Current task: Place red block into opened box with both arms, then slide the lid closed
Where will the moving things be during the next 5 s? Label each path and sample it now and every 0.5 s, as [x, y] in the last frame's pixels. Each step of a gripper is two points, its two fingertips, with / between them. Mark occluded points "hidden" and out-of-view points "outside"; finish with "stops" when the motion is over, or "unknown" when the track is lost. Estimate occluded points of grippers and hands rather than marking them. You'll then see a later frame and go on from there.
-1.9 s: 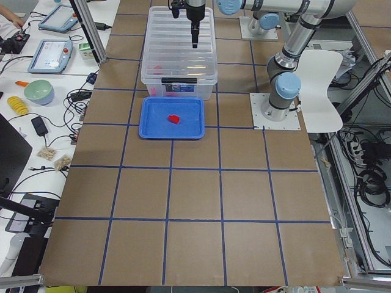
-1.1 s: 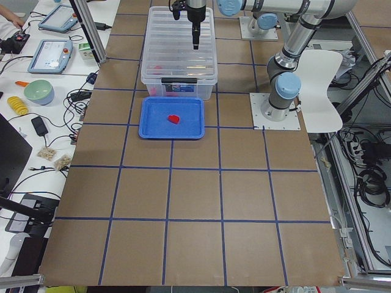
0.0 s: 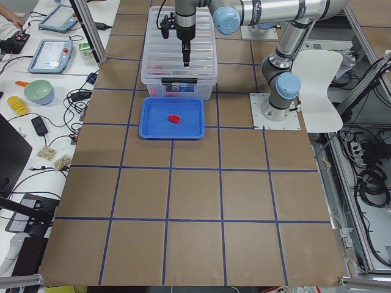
red block: [173, 119] [173, 119] [173, 119] [173, 119] [173, 119] [173, 119] [173, 119] [170, 117] [168, 105] [166, 83] [166, 68]
clear ribbed box lid: [180, 42] [180, 37] [180, 33] [180, 28] [181, 22] [181, 17] stops
robot's left gripper: [187, 66]/[186, 53] [185, 85]/[184, 71] [174, 104]/[177, 89] [167, 117]/[174, 103] [169, 122]/[175, 109] [170, 125]/[176, 111] [171, 126]/[176, 113] [172, 124]/[175, 118] [164, 116]/[166, 111] [160, 91]/[162, 85] [169, 63]/[170, 58]
robot's right gripper: [178, 14]/[178, 5] [178, 9]/[178, 1] [178, 6]/outside [179, 2]/outside outside outside outside outside outside outside outside

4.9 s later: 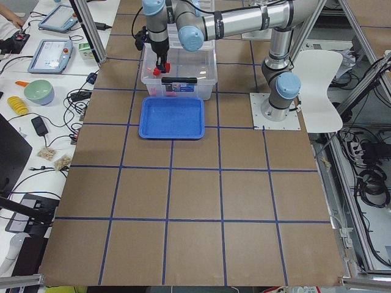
red block: [165, 67] [170, 69] [175, 70] [179, 73] [177, 79] [175, 84] [173, 89] stops
robot's left gripper: [166, 69]/[167, 64] [175, 62]/[175, 58] [179, 74]/[179, 69] [180, 80]/[180, 76] [179, 84]/[180, 80] [179, 85]/[180, 81] [179, 86]/[180, 80] [177, 83]/[178, 71] [176, 70]/[177, 58] [175, 58]/[176, 46] [182, 54]/[183, 41]

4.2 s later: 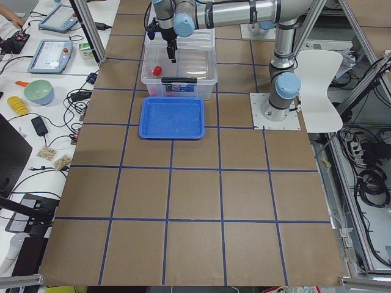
clear ribbed box lid: [181, 15] [181, 15] [181, 15] [181, 15] [181, 15] [181, 15] [181, 16] [180, 21] [180, 28] [180, 35] [180, 40]
robot's left gripper: [175, 65]/[177, 53] [176, 56]/[177, 44] [185, 52]/[186, 39] [193, 51]/[193, 39] [196, 52]/[196, 40] [196, 53]/[196, 40] [195, 55]/[195, 42] [193, 55]/[193, 43] [195, 56]/[194, 44] [197, 57]/[196, 45] [197, 59]/[196, 46]
robot's right gripper: outside outside outside outside outside outside outside outside [185, 2]/outside [183, 7]/[184, 0] [182, 10]/[183, 3]

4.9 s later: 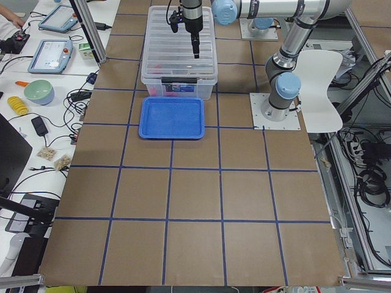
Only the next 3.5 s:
robot's right gripper: [182, 10]/[183, 2] [181, 9]/[181, 1] outside outside outside stops

